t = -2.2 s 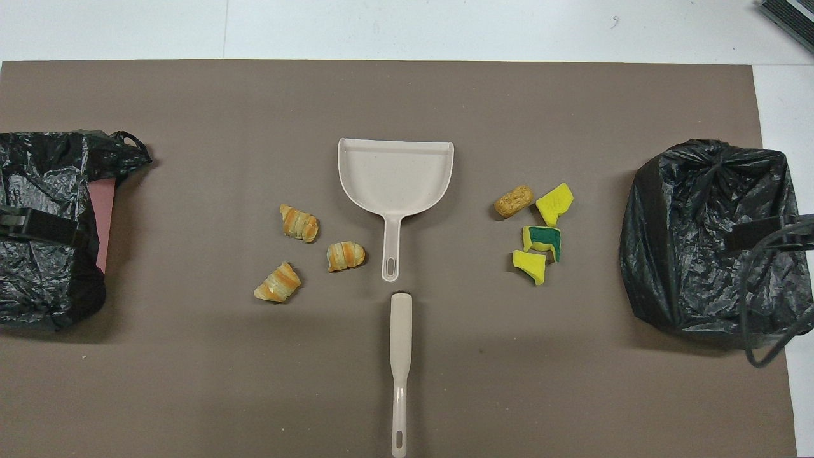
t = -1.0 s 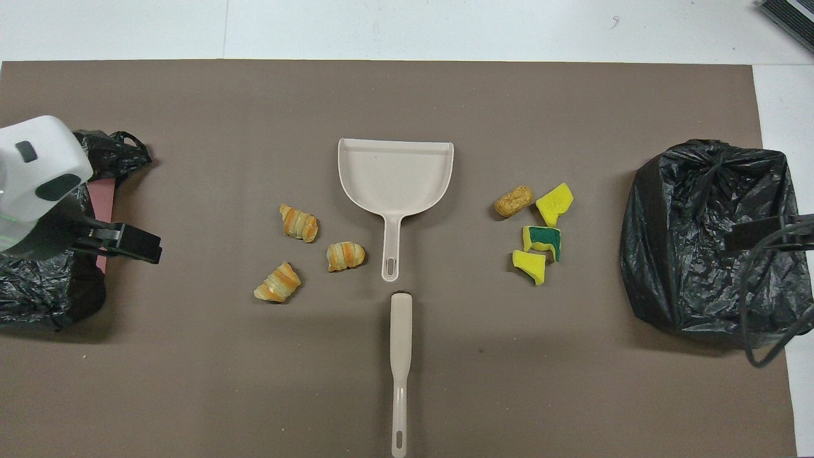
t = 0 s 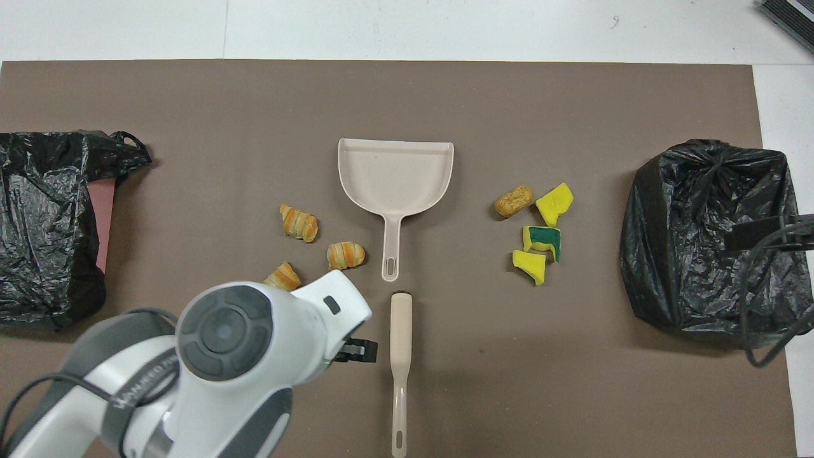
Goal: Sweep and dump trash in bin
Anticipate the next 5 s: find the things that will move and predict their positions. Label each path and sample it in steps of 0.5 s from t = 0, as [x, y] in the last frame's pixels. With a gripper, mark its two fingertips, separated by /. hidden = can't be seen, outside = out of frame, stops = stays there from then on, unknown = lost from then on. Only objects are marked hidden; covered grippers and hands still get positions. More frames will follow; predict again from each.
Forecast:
beige hand brush: [401, 371] [401, 371] [401, 371] [401, 371] [379, 367] [304, 342] [231, 302] [174, 277] [176, 266] [194, 261] [201, 263]
robot's left gripper: [360, 349]/[303, 343] [415, 387]/[364, 380] [424, 396]/[376, 389] [416, 395]/[388, 392] [383, 387]/[369, 385] [315, 369]/[300, 367] [236, 325]/[220, 325] [179, 302]/[164, 302] [182, 292]/[167, 292] [201, 285]/[187, 285] [209, 288]/[195, 287]
robot's right gripper: [806, 240]/[732, 241] [806, 240]/[732, 241] [806, 240]/[732, 241] [806, 240]/[732, 241] [806, 240]/[732, 241] [806, 240]/[732, 241] [806, 240]/[732, 241] [806, 240]/[732, 241] [807, 241]/[732, 242] [670, 235]/[601, 242] [488, 242]/[433, 239]

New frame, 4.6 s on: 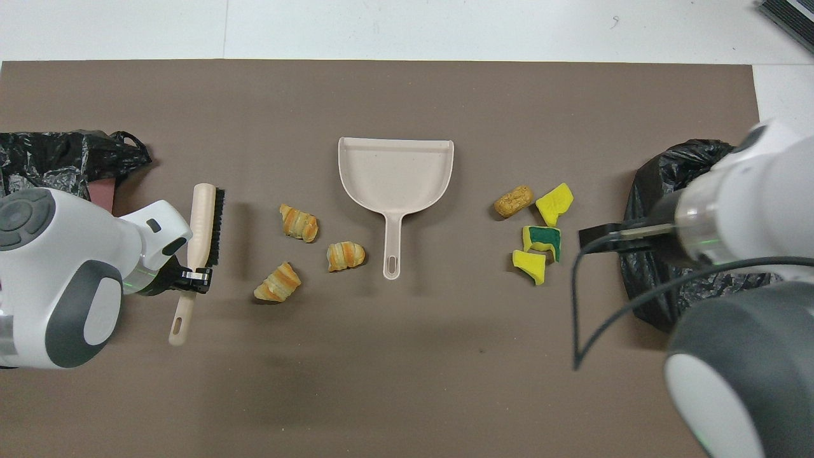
beige dustpan: [396, 188] [396, 188] [396, 188] [396, 188] [398, 182] [408, 177] [422, 237] [417, 265] [420, 276] stops
beige hand brush: [196, 261] [202, 263] [206, 266] [206, 268] [207, 269] [207, 269] [221, 267] [255, 264] [310, 280] [359, 289] [284, 291]
striped croissant piece: [299, 223] [299, 223] [299, 223] [299, 223] [299, 223] [299, 223] [299, 223] [302, 224] [348, 245] [393, 257] [391, 255]
striped croissant piece: [345, 256] [345, 256] [345, 256] [345, 256] [345, 256] [345, 256] [345, 256] [346, 257] [371, 272] [397, 300] [395, 298]
robot's left gripper: [202, 285]/[189, 284] [209, 288]/[195, 287] [211, 288]/[197, 288] [211, 291]/[198, 291] [212, 292]/[199, 292] [213, 292]/[199, 291] [229, 291]/[216, 289] [257, 285]/[245, 283] [315, 303]/[303, 300] [367, 312]/[354, 309] [303, 312]/[289, 314]
robot's right gripper: [645, 237]/[577, 243] [473, 243]/[419, 240] [413, 247]/[365, 243] [414, 243]/[371, 239] [405, 239]/[390, 239] [446, 229]/[430, 236] [499, 266]/[492, 282] [487, 279]/[482, 294] [491, 289]/[487, 305] stops

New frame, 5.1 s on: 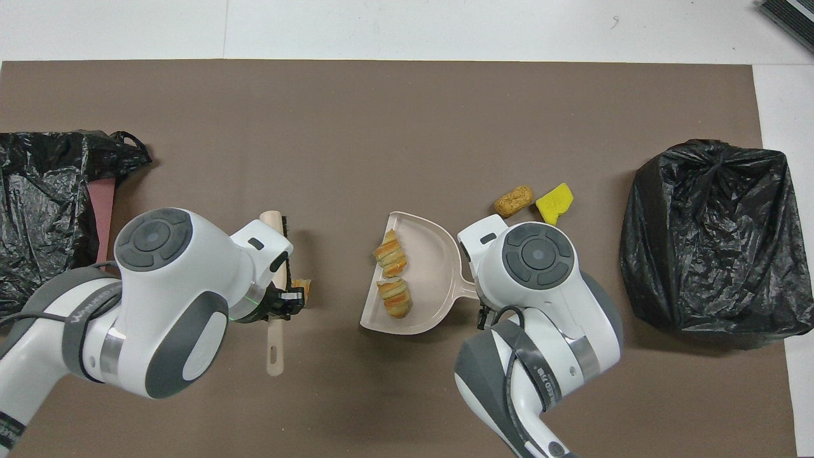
beige dustpan: [420, 276] [417, 276] [417, 276] [417, 276] [422, 270] [454, 244] [588, 214] [735, 231] [792, 256] [802, 265] [809, 251]
beige hand brush: [275, 291] [242, 315] [299, 317] [340, 323] [338, 315] [296, 300] [331, 339] [363, 378] [378, 392] stops
striped croissant piece: [390, 254] [388, 254] [388, 254] [389, 253] [395, 246] [425, 217] [552, 185] [694, 202] [707, 235] [697, 249] [697, 249]
striped croissant piece: [394, 298] [391, 296] [390, 296] [416, 295] [437, 288] [468, 266] [595, 239] [744, 254] [793, 275] [754, 287] [724, 290]
striped croissant piece: [287, 293] [287, 293] [330, 290] [374, 290] [405, 284] [432, 259] [558, 231] [699, 249] [743, 276] [725, 299] [710, 307]
robot's left gripper: [290, 312]/[276, 314] [254, 333]/[241, 337] [311, 335]/[299, 337] [377, 356]/[365, 357] [357, 335]/[344, 337] [306, 318]/[293, 320] [342, 359]/[328, 360] [380, 400]/[367, 401] [387, 404]/[363, 408] [372, 347]/[323, 358] [300, 264]/[247, 276]
robot's right gripper: [491, 286]/[487, 302] [488, 287]/[484, 303] [488, 287]/[484, 303] [488, 287]/[484, 303] [488, 287]/[484, 303] [527, 266]/[521, 282] [678, 241]/[670, 258] outside outside outside outside

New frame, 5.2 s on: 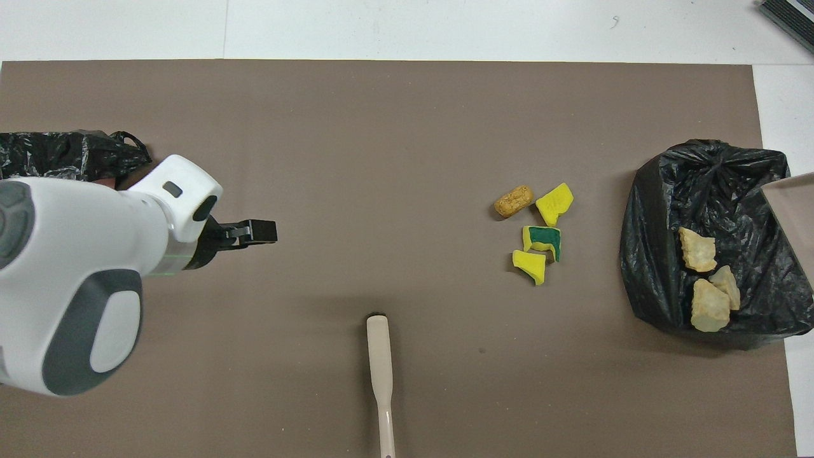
beige dustpan: [813, 242] [736, 208] [570, 192] [444, 188] [385, 177] [368, 168] stops
robot's left gripper: [267, 232]/[213, 242] [178, 216]/[121, 218] [87, 217]/[24, 217] [72, 211]/[2, 206] [74, 211]/[5, 206] [85, 213]/[17, 206] [105, 211]/[39, 203] [190, 199]/[131, 191] [286, 195]/[232, 193] [358, 204]/[310, 207] [378, 217]/[343, 219]
robot's right gripper: outside outside [620, 256]/[602, 267] [459, 252]/[442, 253] [373, 228]/[356, 227] [376, 218]/[358, 218] [398, 234]/[349, 236] [411, 325]/[358, 330] [417, 407]/[366, 413] [415, 436]/[367, 445] [404, 442]/[376, 447]

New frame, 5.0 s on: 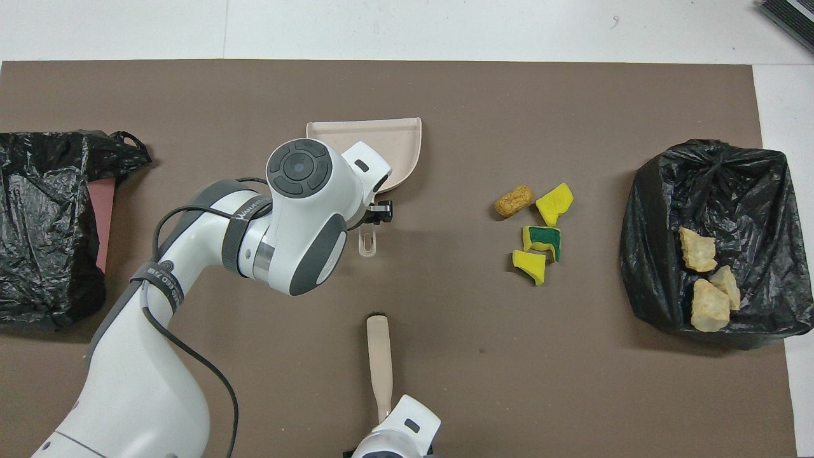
beige dustpan: [365, 167] [355, 165] [313, 146] [312, 188] [324, 242] [349, 263] [356, 274] [364, 277] [365, 278] [370, 283] [375, 289]
beige hand brush: [382, 394] [380, 393] [442, 360] [534, 292] [612, 229] [588, 234] [522, 258] [456, 289] [458, 304] [554, 315] [531, 330]
brown oblong nugget: [514, 201] [514, 201] [514, 201] [514, 201] [514, 201] [514, 201] [468, 214] [402, 246] [374, 263] [380, 268] [386, 272]
yellow sponge piece: [555, 202] [555, 202] [555, 202] [555, 202] [555, 202] [547, 208] [489, 243] [417, 277] [388, 299] [391, 306] [397, 311]
green and yellow sponge piece: [543, 240] [543, 240] [543, 240] [543, 240] [543, 240] [540, 244] [506, 274] [481, 289] hidden [476, 294] [471, 294]
yellow sponge piece: [529, 266] [529, 266] [529, 266] [529, 266] [529, 266] [529, 266] hidden hidden hidden [512, 303] [499, 307]
robot's left gripper: [378, 217]/[342, 219] [359, 215]/[343, 215] [294, 203]/[278, 199] [257, 241]/[244, 232] [269, 286]/[259, 274] [290, 306]/[281, 292] [292, 312]/[285, 296] [299, 312]/[293, 297] [301, 308]/[296, 293] [302, 308]/[298, 293] [307, 312]/[304, 296]
robot's right gripper: [405, 442]/[376, 447] [398, 441]/[384, 444] [455, 416]/[439, 417] [562, 331]/[547, 332] [637, 264]/[623, 269] [615, 262]/[602, 267] [542, 292]/[530, 297] [467, 332]/[455, 337] [480, 348]/[467, 351] [589, 374]/[573, 375] [562, 385]/[548, 386]

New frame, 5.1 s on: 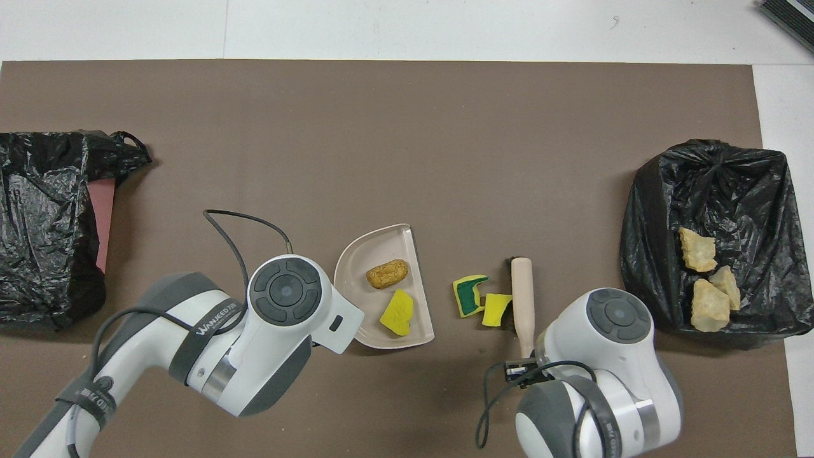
beige dustpan: [376, 290] [379, 291] [373, 286] [349, 266] [305, 244] [235, 216] [119, 207] [12, 220] [1, 217] [0, 216] hidden
beige hand brush: [525, 335] [447, 330] [441, 330] [478, 341] [464, 368] [419, 387] [416, 394] stops
brown oblong nugget: [388, 274] [385, 272] [370, 260] [347, 243] [301, 220] [234, 190] [124, 179] [18, 187] hidden [17, 186] [18, 196]
yellow sponge piece: [398, 312] [379, 322] [372, 316] [350, 297] [305, 278] [237, 253] [121, 245] [6, 254] hidden hidden hidden
green and yellow sponge piece: [469, 294] [406, 292] [385, 280] [368, 261] [324, 240] [258, 212] [147, 203] [36, 214] hidden [8, 218] [8, 232]
yellow sponge piece: [496, 308] [419, 315] [395, 305] [379, 288] [335, 268] [271, 242] [157, 235] [42, 248] hidden [3, 240] [4, 248]
robot's left gripper: [309, 313]/[306, 297] [311, 314]/[308, 298] [308, 310]/[305, 295] [288, 294]/[285, 278] [226, 270]/[223, 253] [160, 244]/[157, 227] [23, 232]/[23, 213] outside outside outside outside
robot's right gripper: [534, 381]/[521, 381] [444, 384]/[432, 385] [454, 382]/[440, 384] [499, 401]/[483, 403] [477, 424]/[461, 425] [435, 444]/[420, 445] [429, 447]/[415, 448] [433, 444]/[409, 446] [459, 378]/[408, 375] [539, 278]/[485, 276] [671, 210]/[612, 206]

